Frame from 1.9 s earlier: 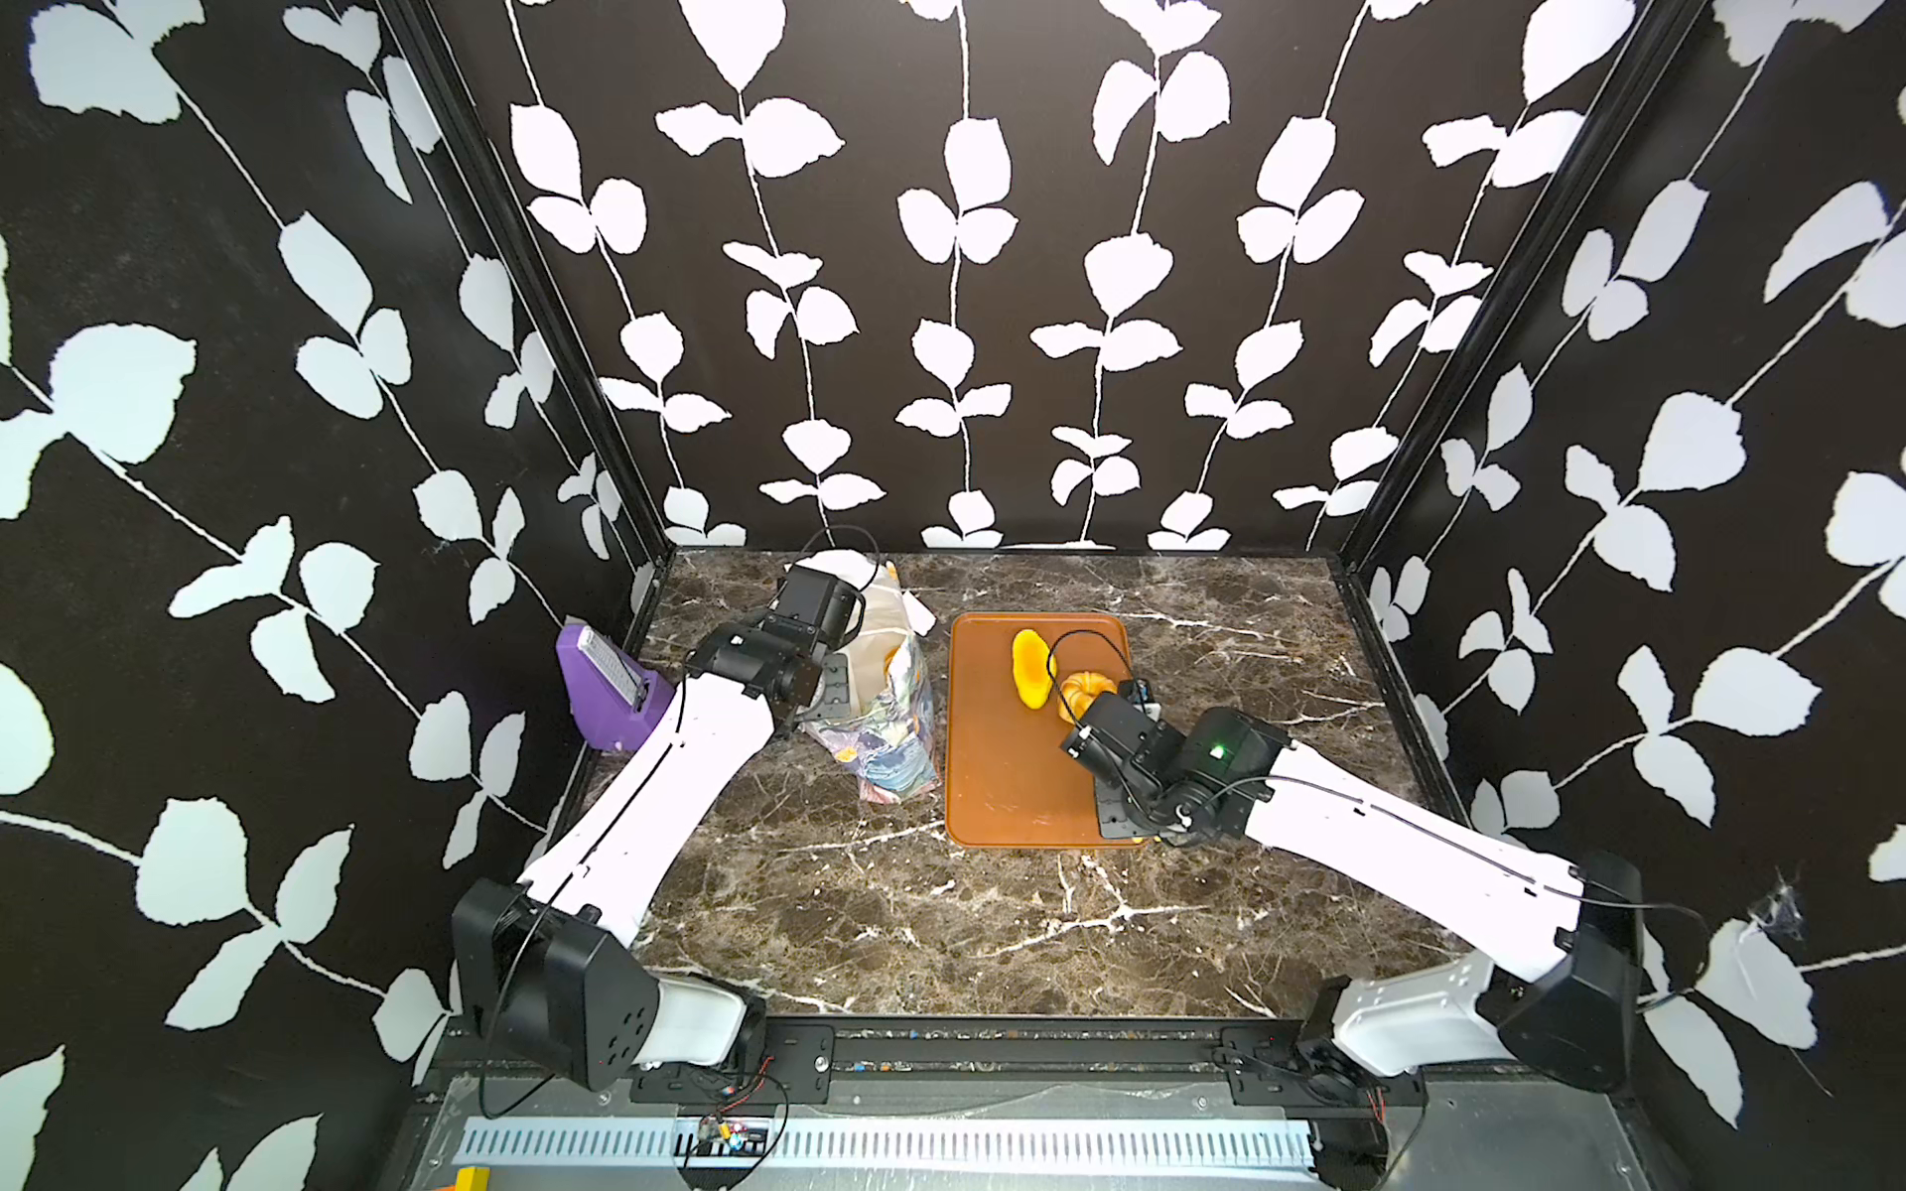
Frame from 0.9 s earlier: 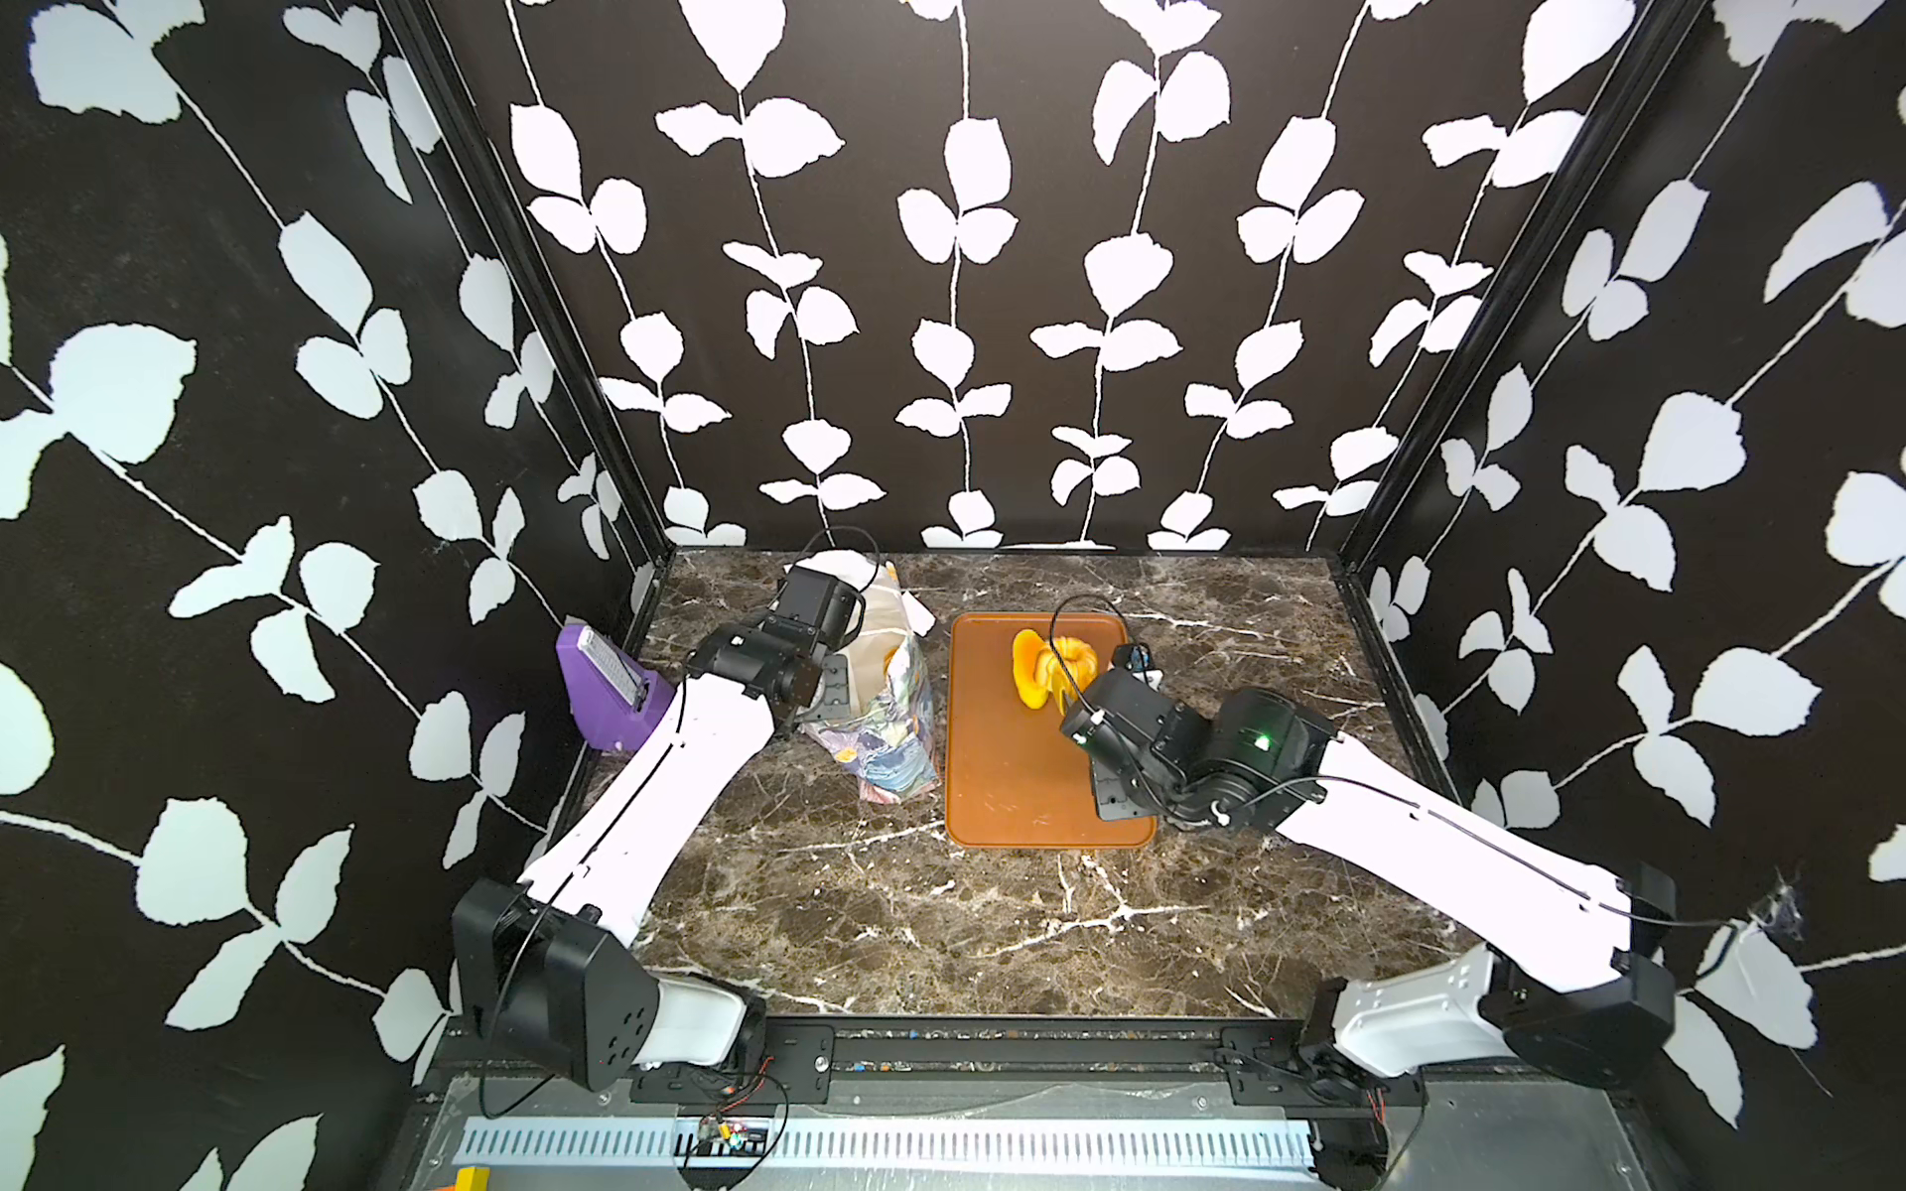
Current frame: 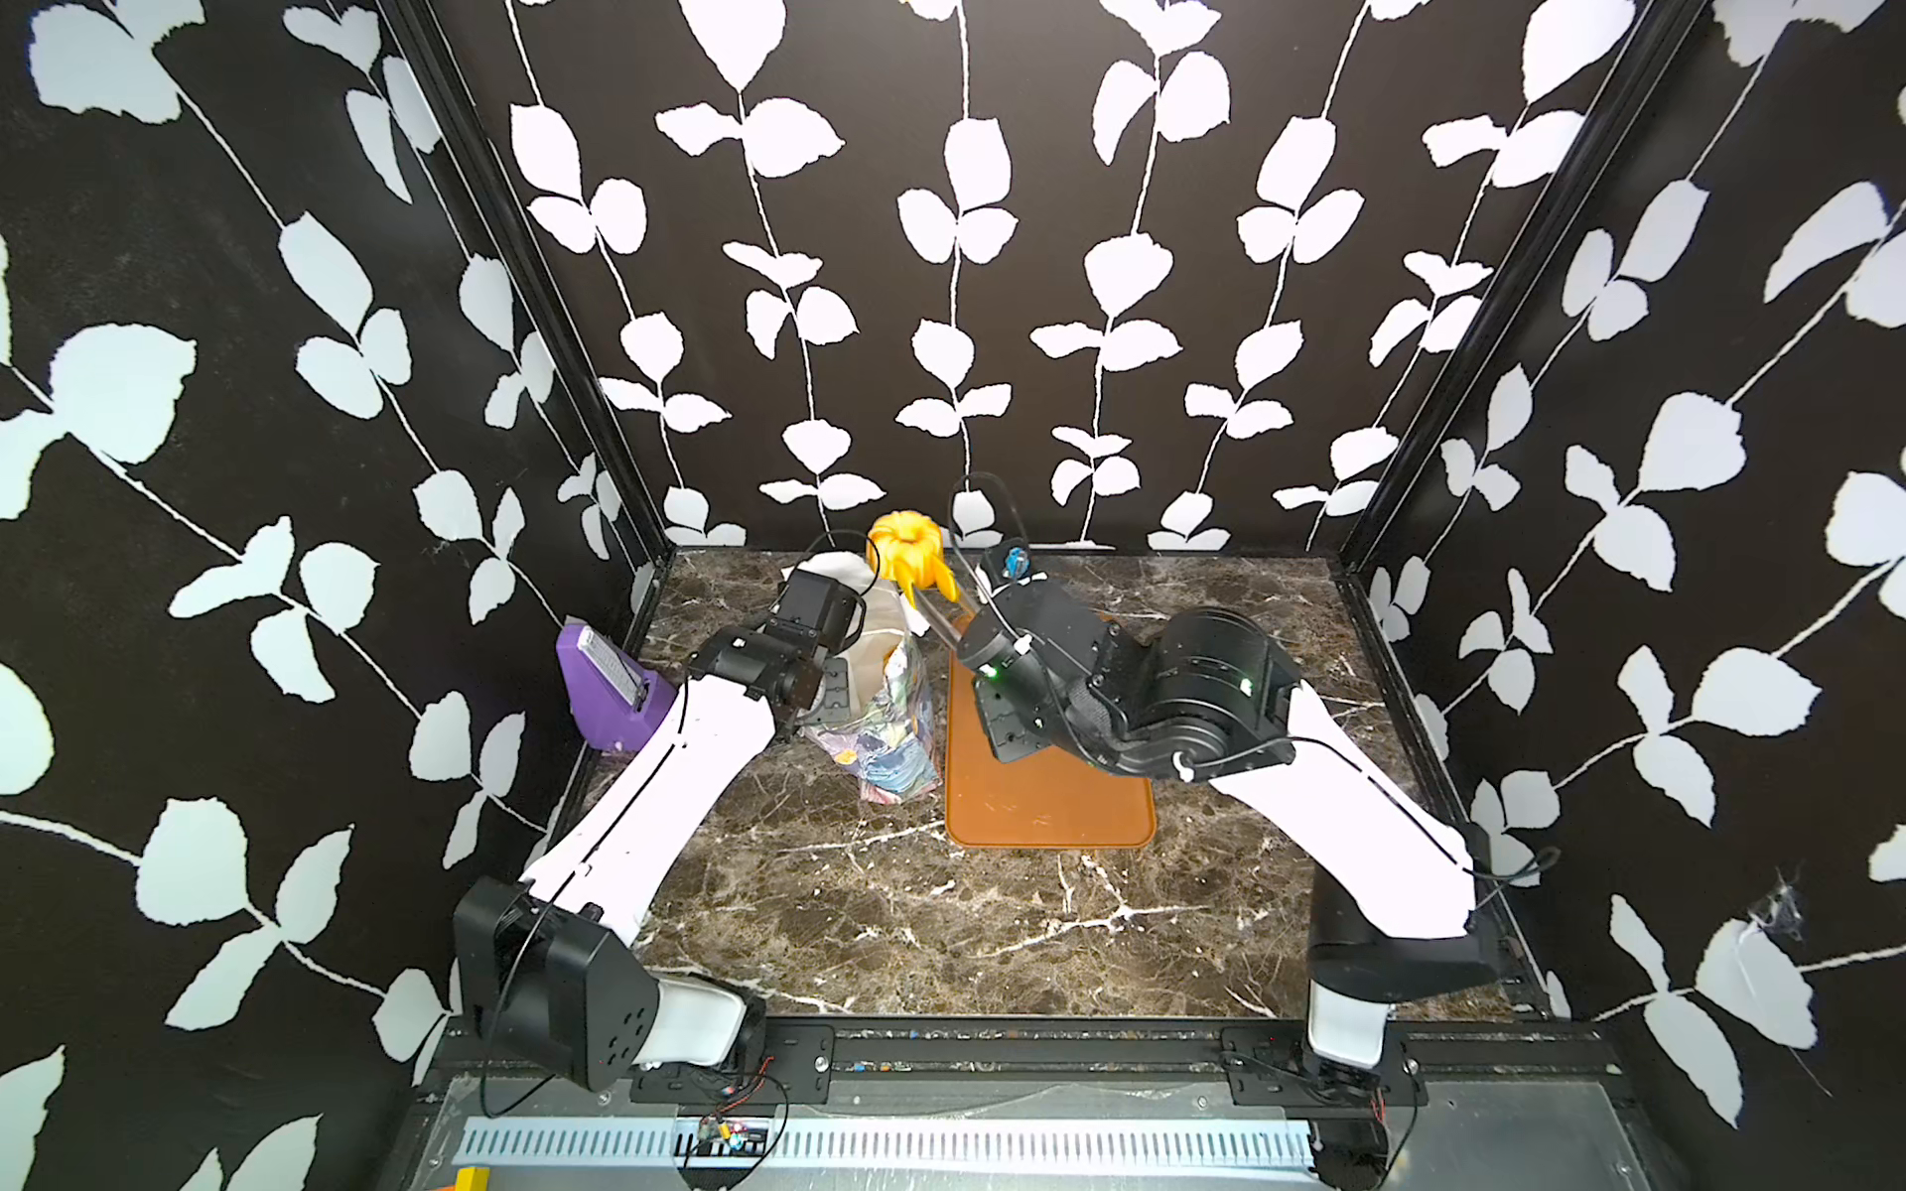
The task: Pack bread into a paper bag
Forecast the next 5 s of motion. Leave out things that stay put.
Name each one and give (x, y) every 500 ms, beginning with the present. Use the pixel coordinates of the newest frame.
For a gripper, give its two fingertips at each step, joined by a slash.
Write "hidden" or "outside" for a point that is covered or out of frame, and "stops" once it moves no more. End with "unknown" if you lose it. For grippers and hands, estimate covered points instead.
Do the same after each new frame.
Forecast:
colorful paper bag: (873, 691) (873, 691) (865, 692) (848, 696) (834, 700) stops
yellow-tipped tongs: (974, 646) (953, 661) (934, 680) (916, 686) (899, 701) (887, 735) (887, 735) (887, 735) (893, 730) (928, 697) (955, 699)
round bread roll: (905, 548) (873, 569) (854, 591) (841, 599) (833, 620) (843, 673) (843, 677) (840, 686) stops
robot's right gripper: (984, 688)/(1019, 675) (969, 715)/(1003, 699) (952, 733)/(985, 716) (936, 730)/(970, 711) (915, 748)/(947, 730) (907, 782)/(939, 764) (905, 779)/(941, 760) (903, 774)/(938, 755) (909, 766)/(937, 751) (947, 739)/(976, 726) (974, 747)/(1002, 734)

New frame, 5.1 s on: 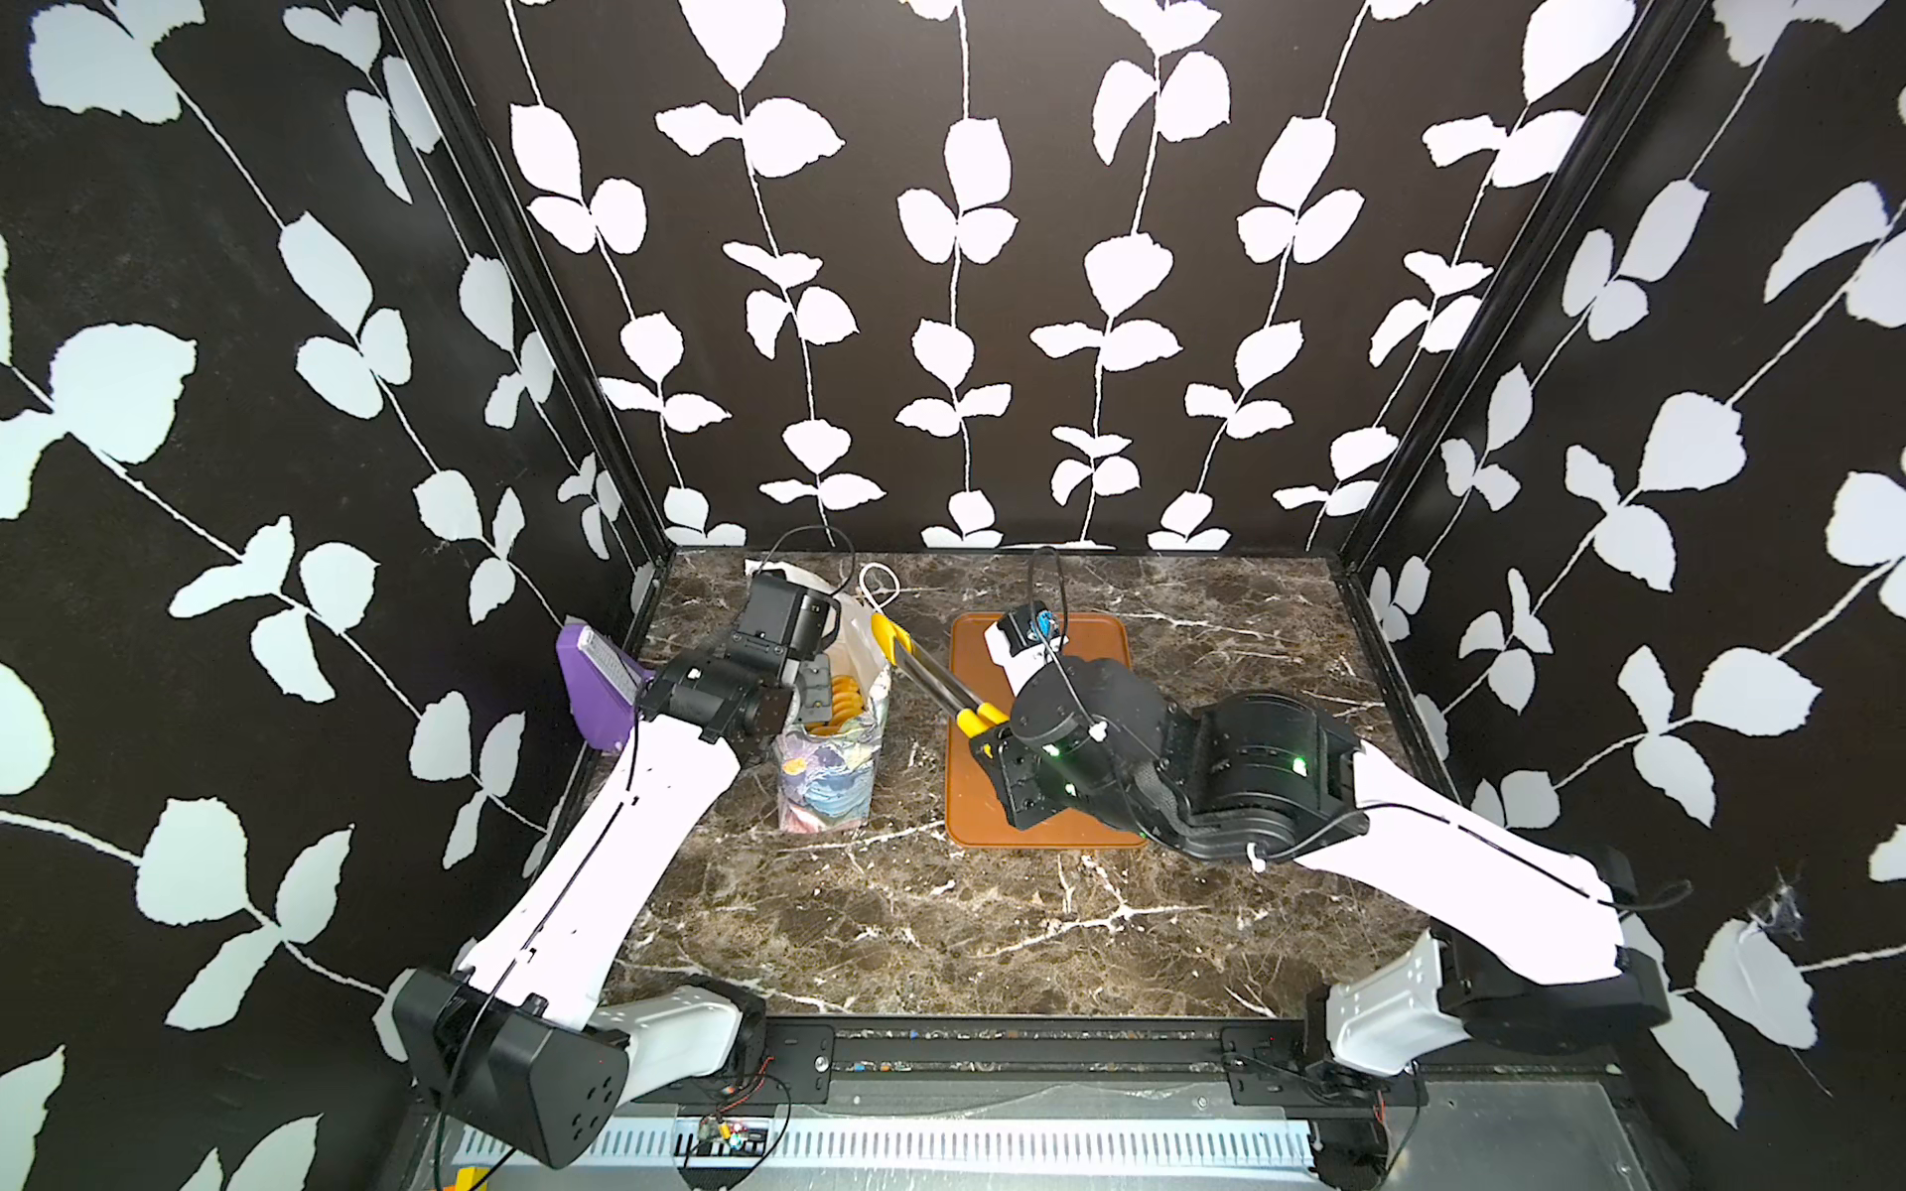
yellow-tipped tongs: (962, 700) (1036, 697) (1075, 733) (1102, 788) (1092, 803) (1087, 800) (1071, 789) (1057, 767) (1049, 739) stops
robot's right gripper: (977, 747)/(1006, 735) (1060, 751)/(1088, 741) (1090, 778)/(1118, 772) (1099, 821)/(1126, 817) (1083, 824)/(1109, 821) (1080, 823)/(1106, 820) (1063, 818)/(1089, 814) (1054, 795)/(1080, 791) (1048, 775)/(1075, 770) stops

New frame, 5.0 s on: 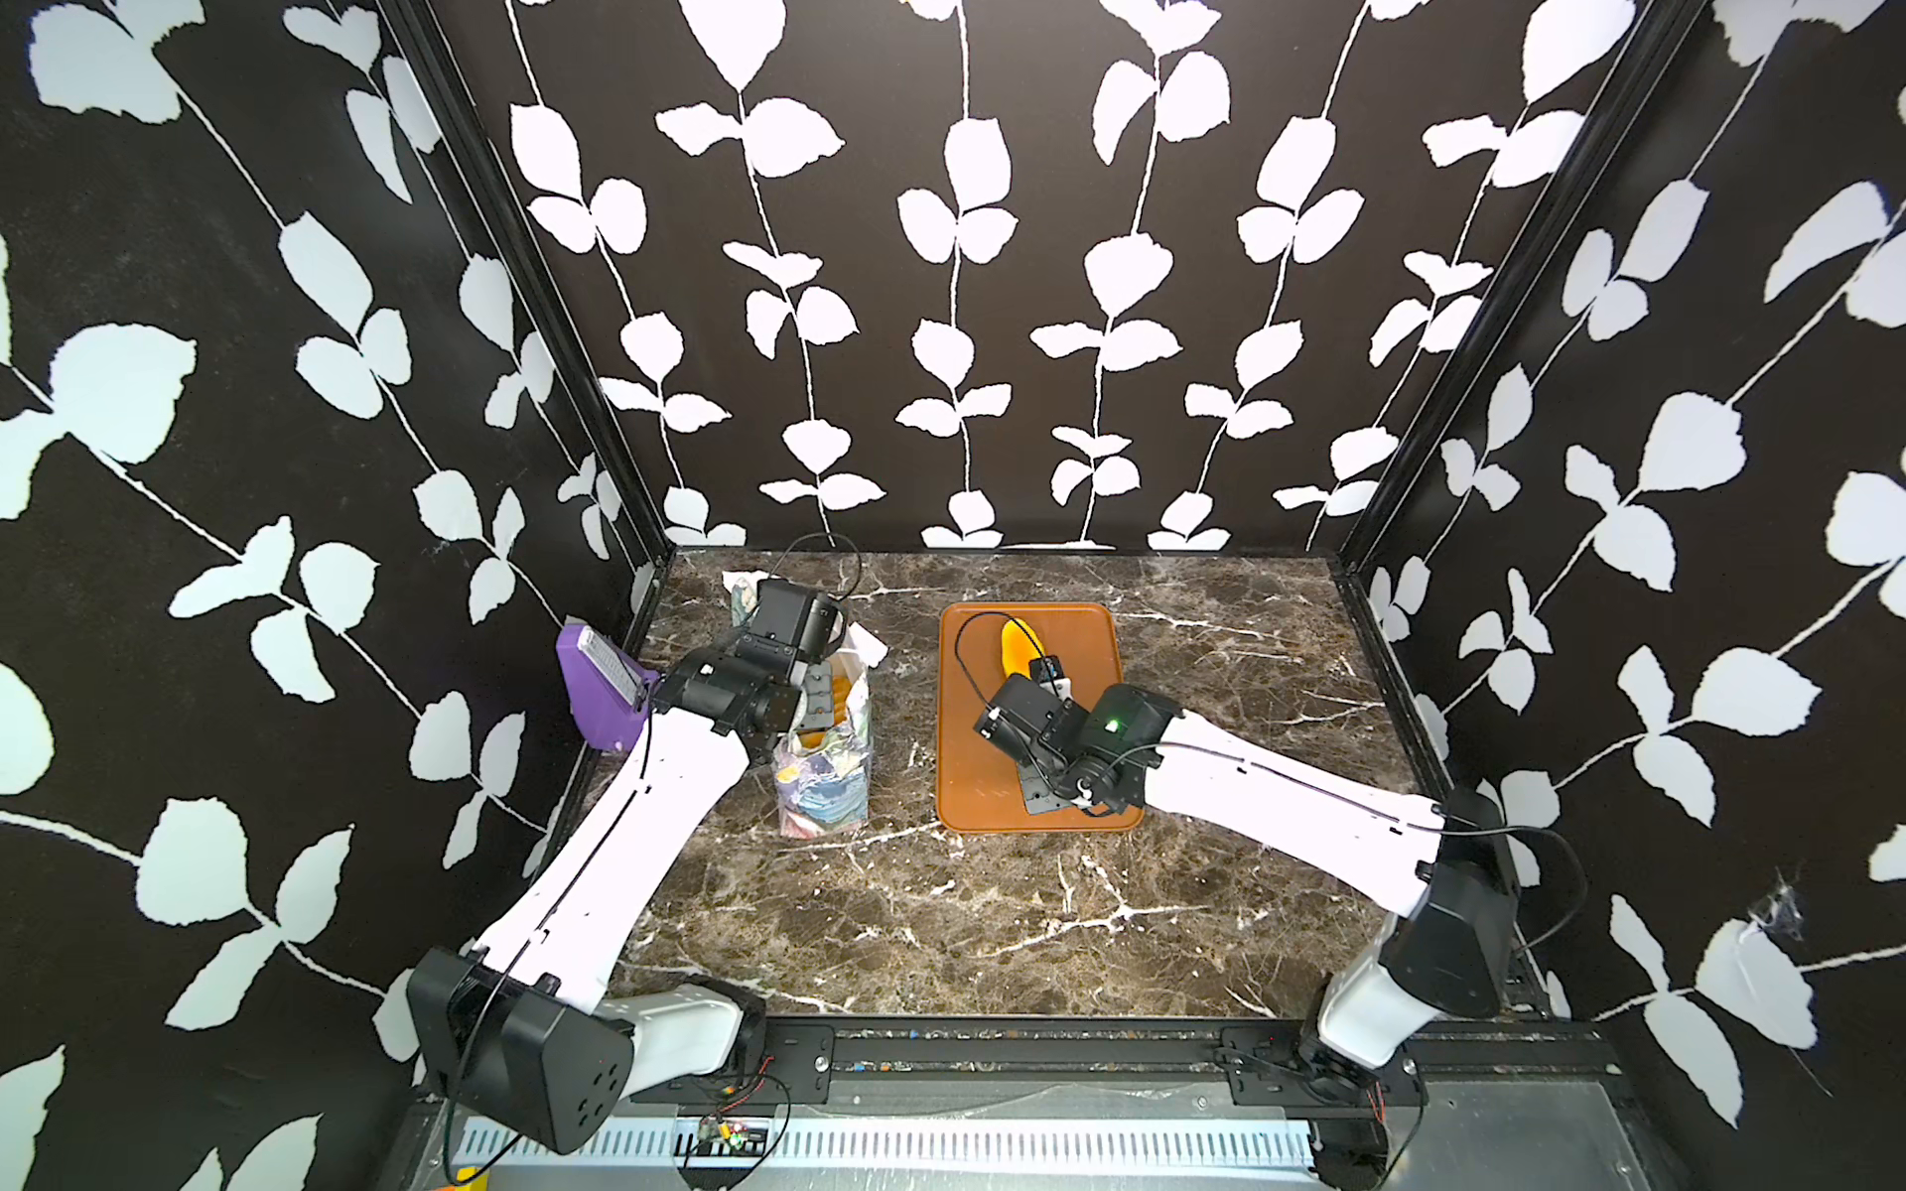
yellow-tipped tongs: (1048, 735) (1054, 775) (1052, 805) (1044, 809) (1040, 810) (1039, 808) (1035, 802) (1032, 795) (1027, 775) (1031, 740) (1037, 712)
robot's right gripper: (1043, 775)/(1077, 767) (1052, 815)/(1077, 812) (1045, 869)/(1070, 867) (1035, 883)/(1066, 880) (1029, 881)/(1071, 875) (1021, 881)/(1078, 872) (1011, 866)/(1068, 858) (1009, 855)/(1062, 847) (1011, 833)/(1063, 824) (1016, 799)/(1066, 791) (1035, 772)/(1054, 770)

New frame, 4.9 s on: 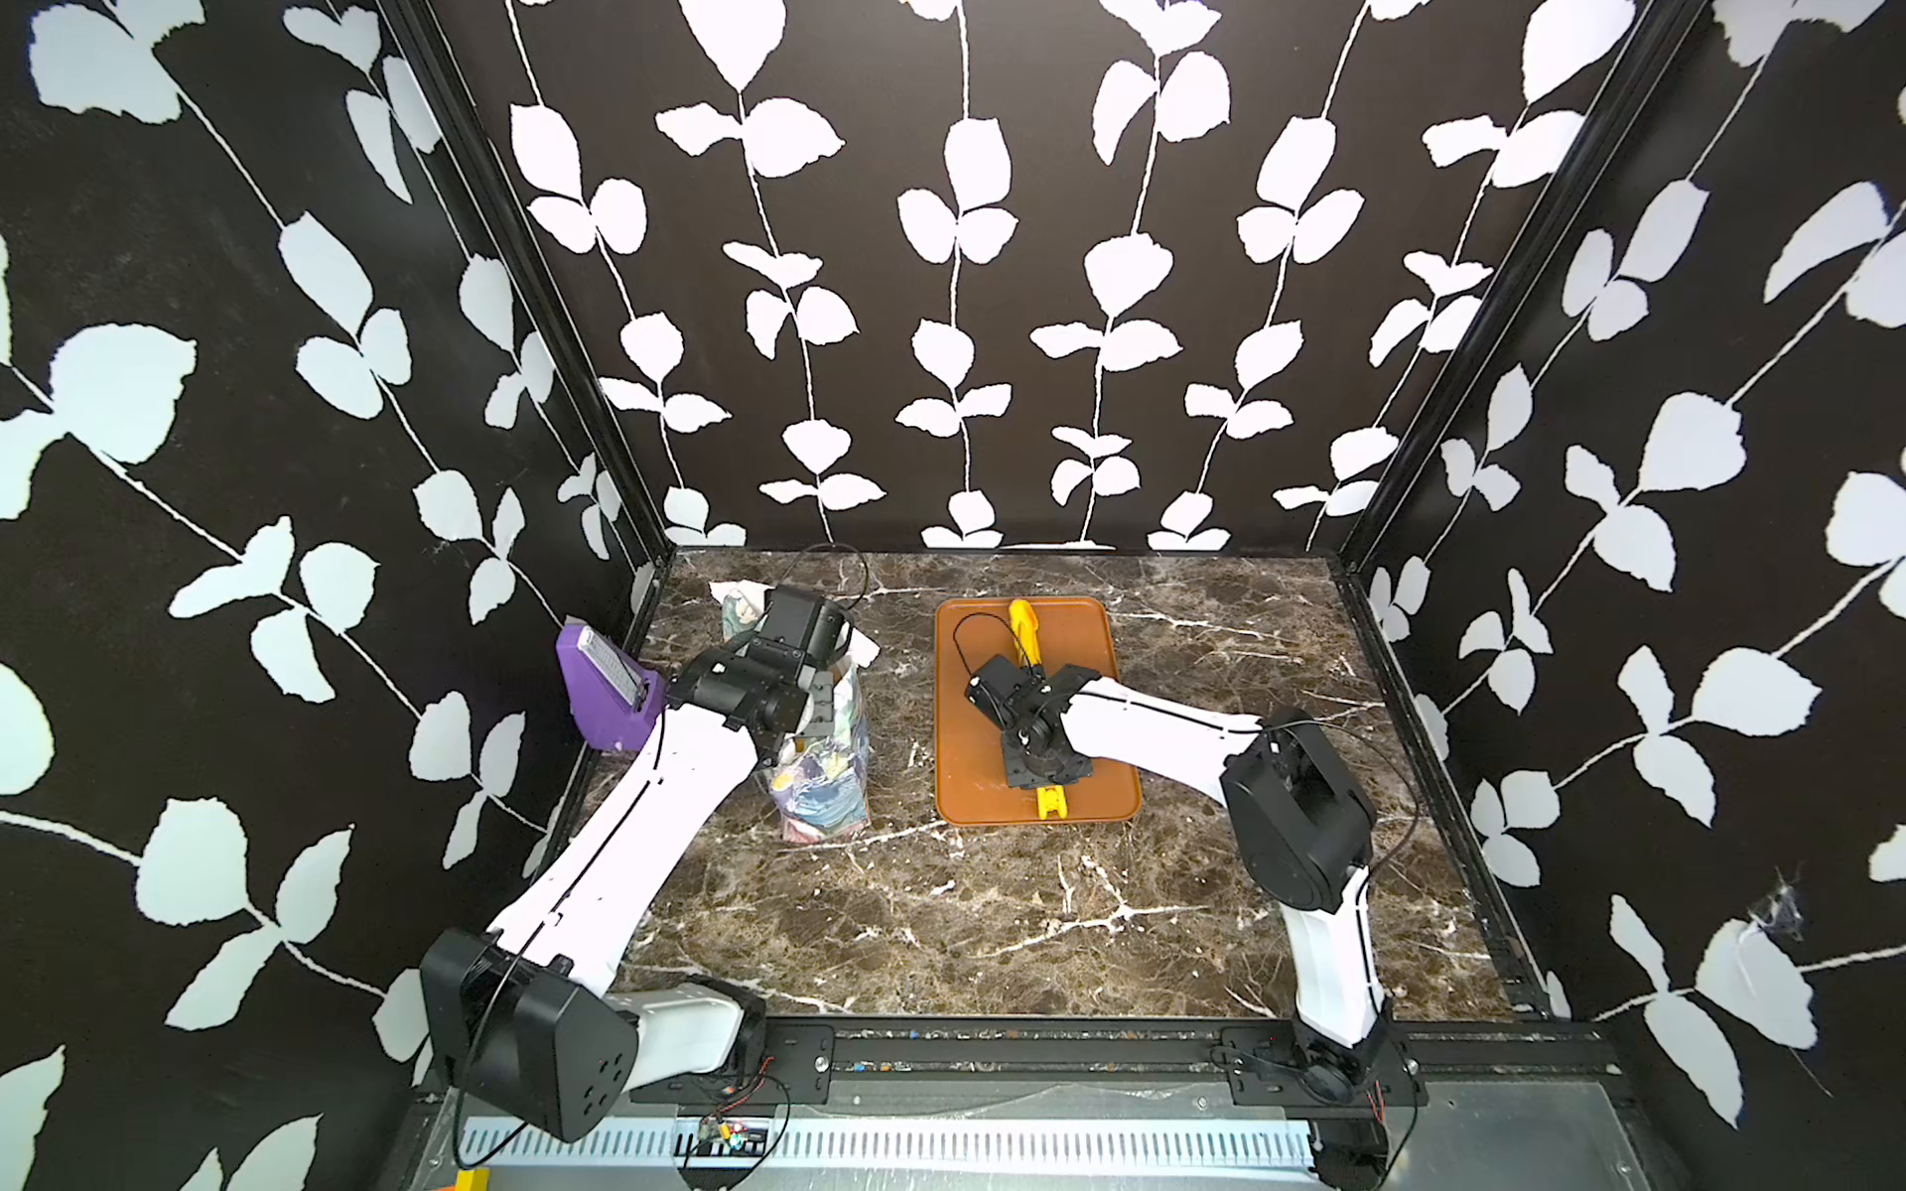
yellow-tipped tongs: (1036, 712) (1041, 712) (1028, 710) (987, 685) (952, 690) (932, 723) (911, 756) (904, 767) (903, 770) (902, 769) (967, 718)
oval yellow bread: (1024, 634) (1022, 629) (992, 612) (932, 565) (890, 565) (871, 609) (851, 652) (845, 671) (844, 682) stops
robot's right gripper: (1036, 772)/(1053, 770) (1042, 776)/(1064, 773) (1046, 796)/(1070, 788) (1019, 766)/(1046, 755) (969, 770)/(996, 755) (957, 812)/(983, 797) (932, 842)/(957, 828) (921, 847)/(957, 827) (917, 846)/(958, 824) (928, 838)/(954, 825) (963, 802)/(991, 788)

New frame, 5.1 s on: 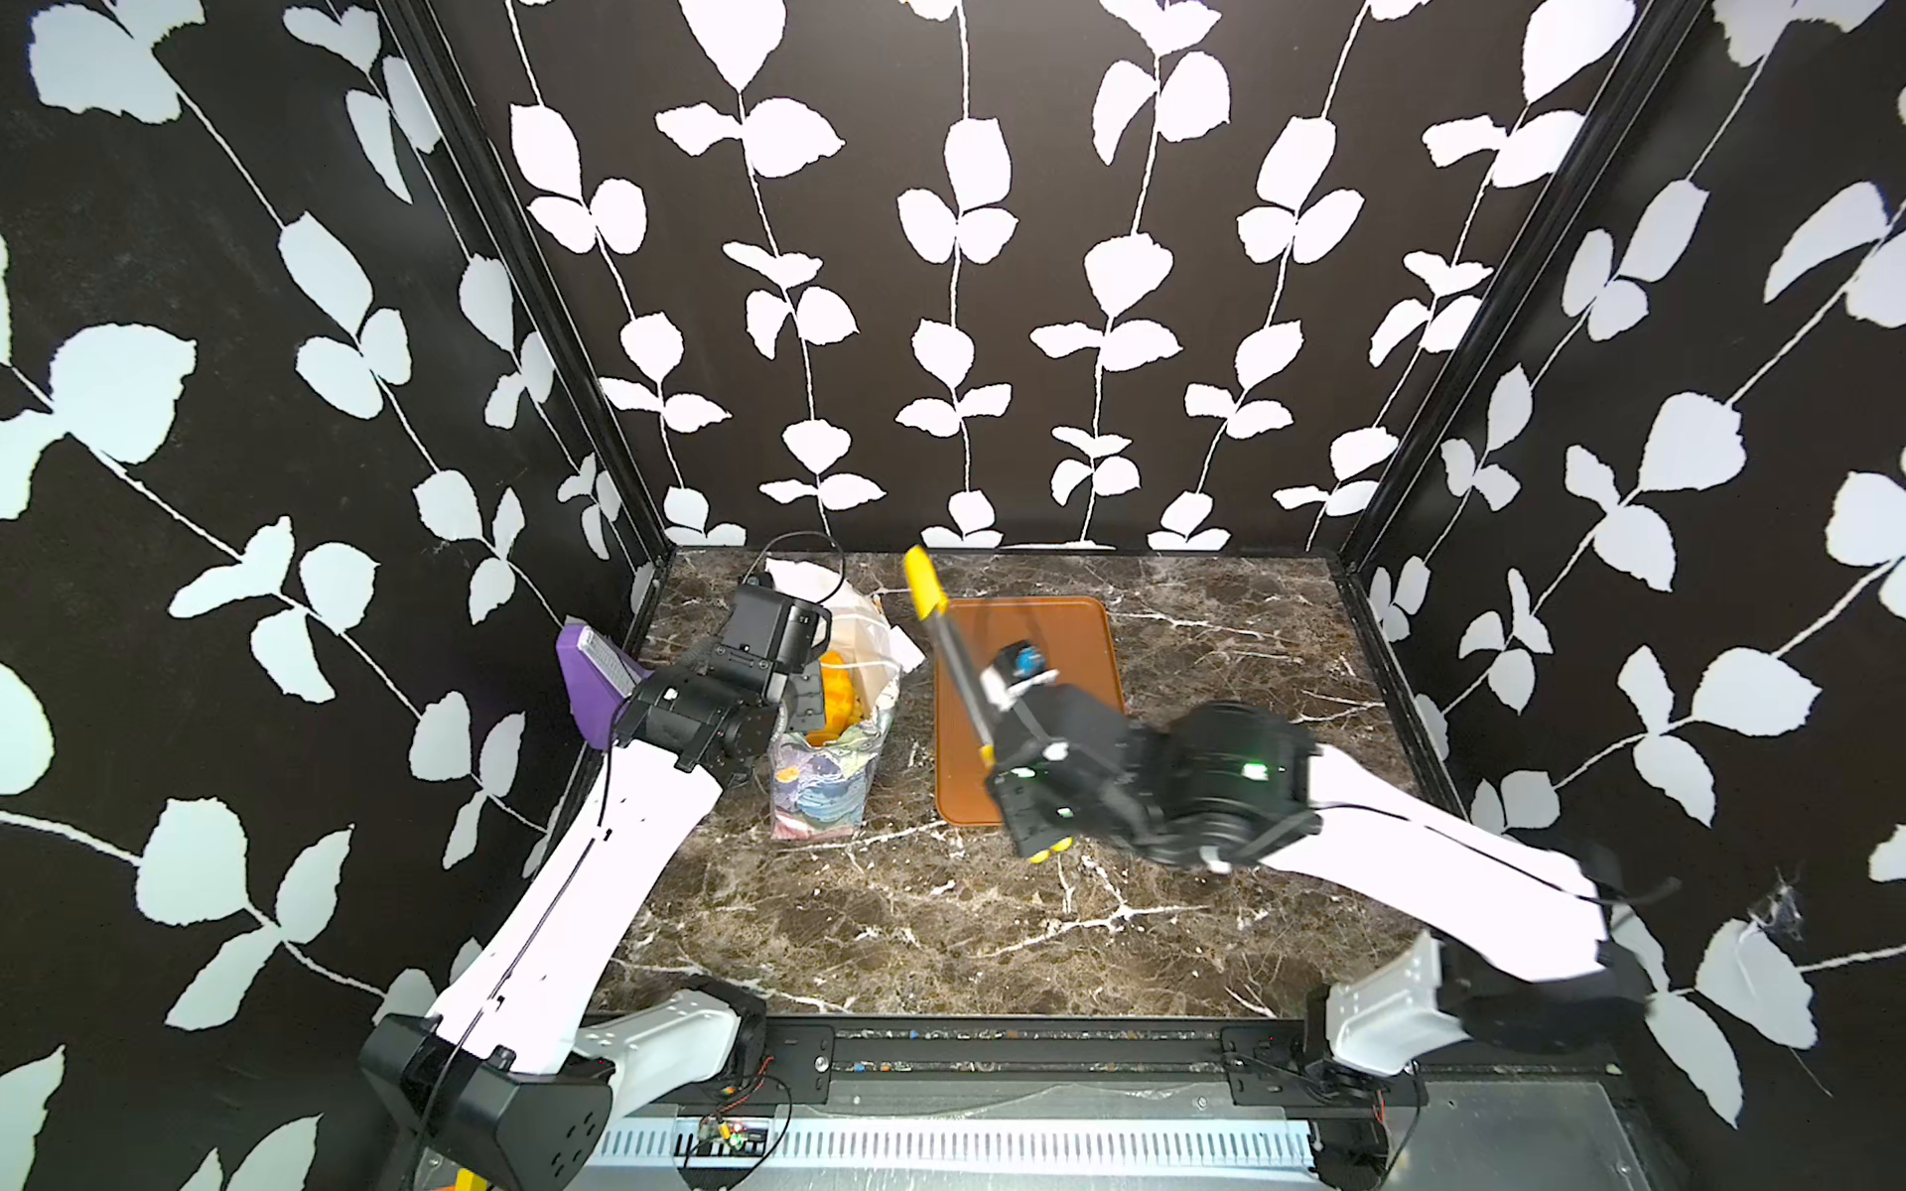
colorful paper bag: (831, 703) (831, 703) (825, 705) (818, 708) (810, 704) (801, 697) (789, 670) (783, 661) (783, 657) (789, 637) (812, 602)
yellow-tipped tongs: (983, 706) (1173, 750) (1183, 744) (1193, 738) (1204, 737) stops
robot's left gripper: (780, 688)/(781, 688) (779, 688)/(780, 688) (779, 689)/(780, 689) (775, 689)/(777, 689) (773, 687)/(774, 687) (753, 649)/(754, 649) (734, 599)/(763, 597) (674, 536)/(700, 532) (702, 762)/(703, 762) (748, 790)/(749, 790) (777, 704)/(778, 704)
robot's right gripper: (997, 783)/(1026, 770) (1167, 810)/(1196, 808) (1190, 814)/(1215, 818) (1179, 805)/(1207, 810) (1159, 778)/(1227, 787) (1183, 749)/(1260, 761) (1181, 746)/(1257, 760) (1170, 739)/(1245, 755) (1166, 733)/(1239, 750) (1176, 734)/(1250, 754) (1176, 739)/(1252, 759)

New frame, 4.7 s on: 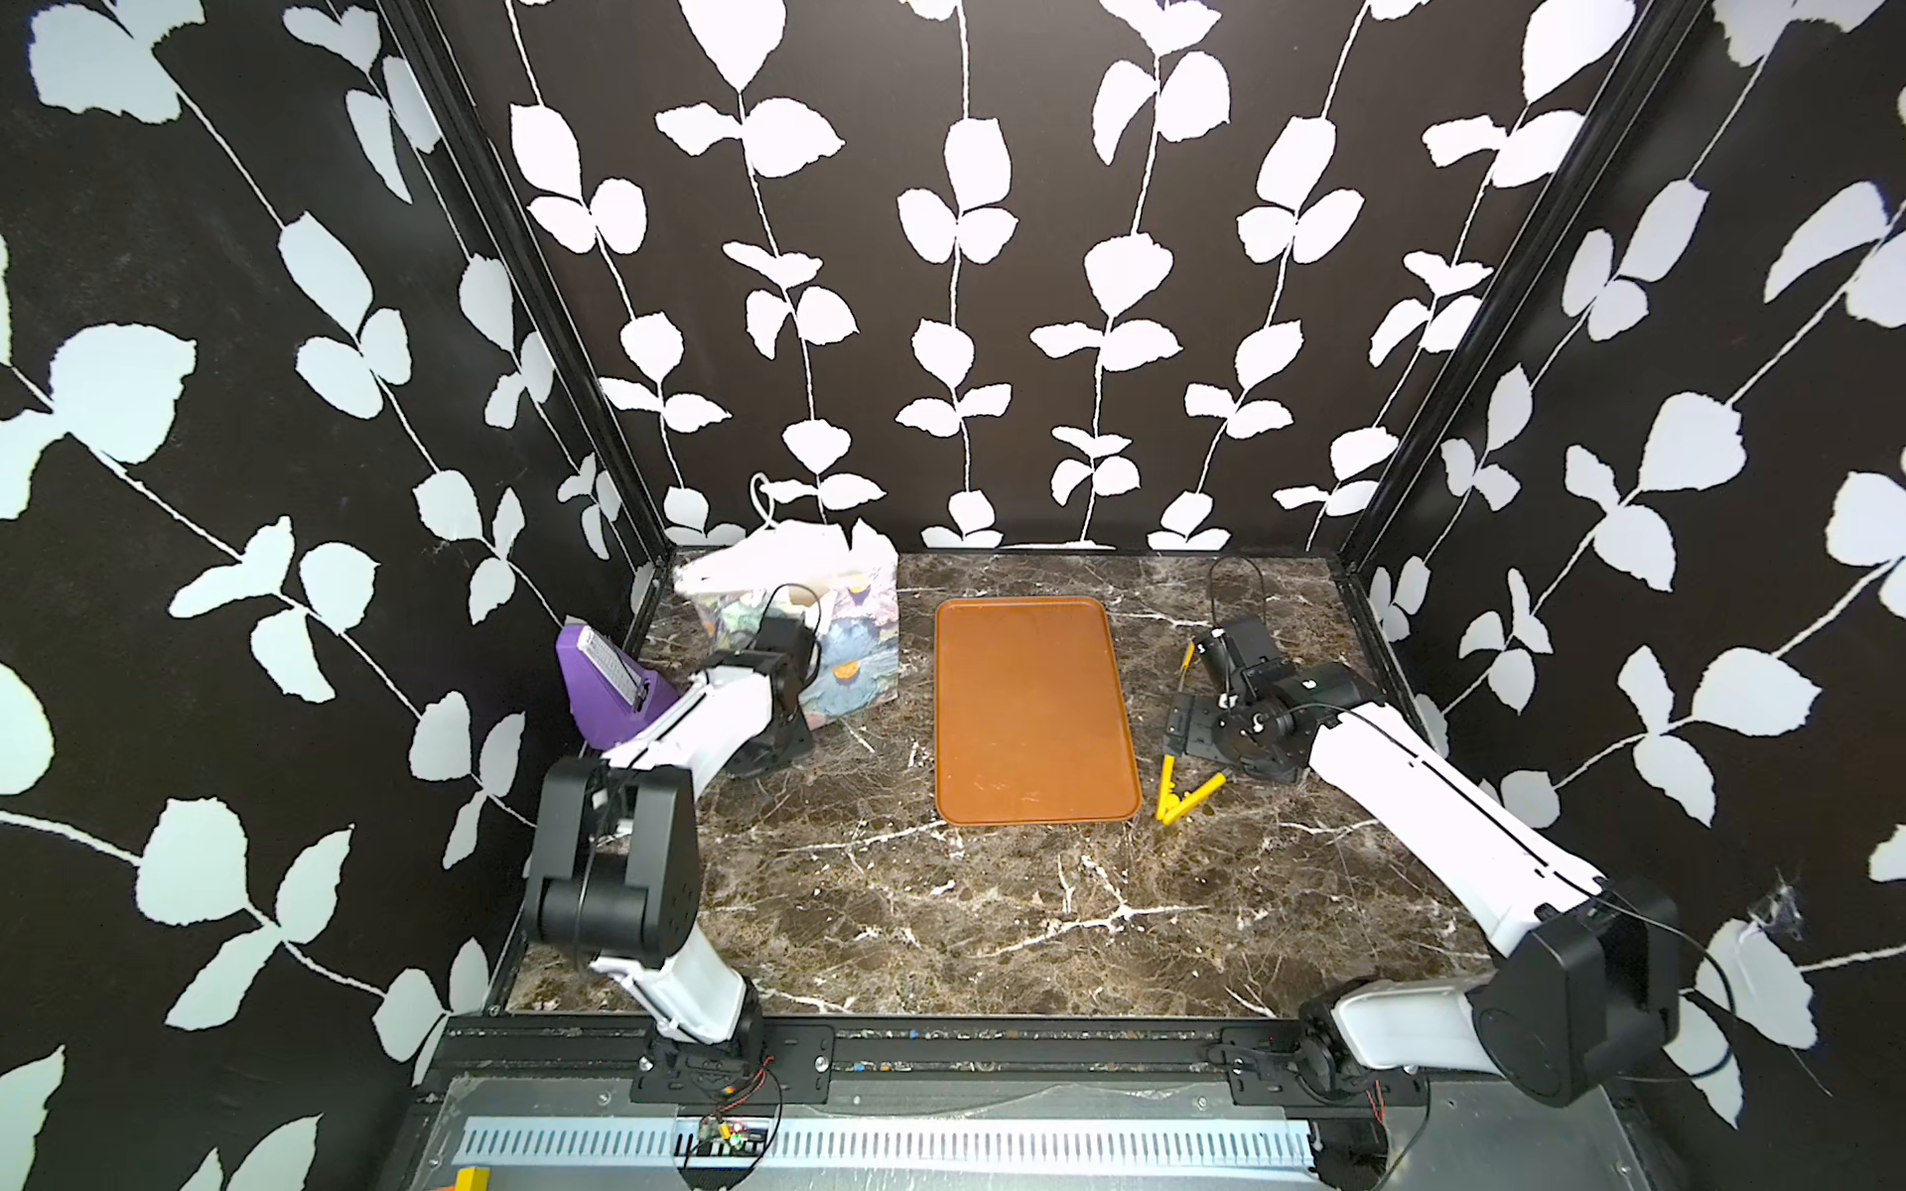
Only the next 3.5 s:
colorful paper bag: (795, 619) (826, 586) (837, 571) stops
robot's left gripper: (764, 763)/(765, 763) (788, 665)/(789, 665) (733, 681)/(805, 669) (712, 697)/(790, 696) (744, 707)/(817, 717) stops
robot's right gripper: (1176, 737)/(1252, 757) (1174, 743)/(1250, 762) (1181, 732)/(1259, 746) (1215, 749)/(1295, 743) (1227, 753)/(1301, 748) (1225, 725)/(1295, 723) stops

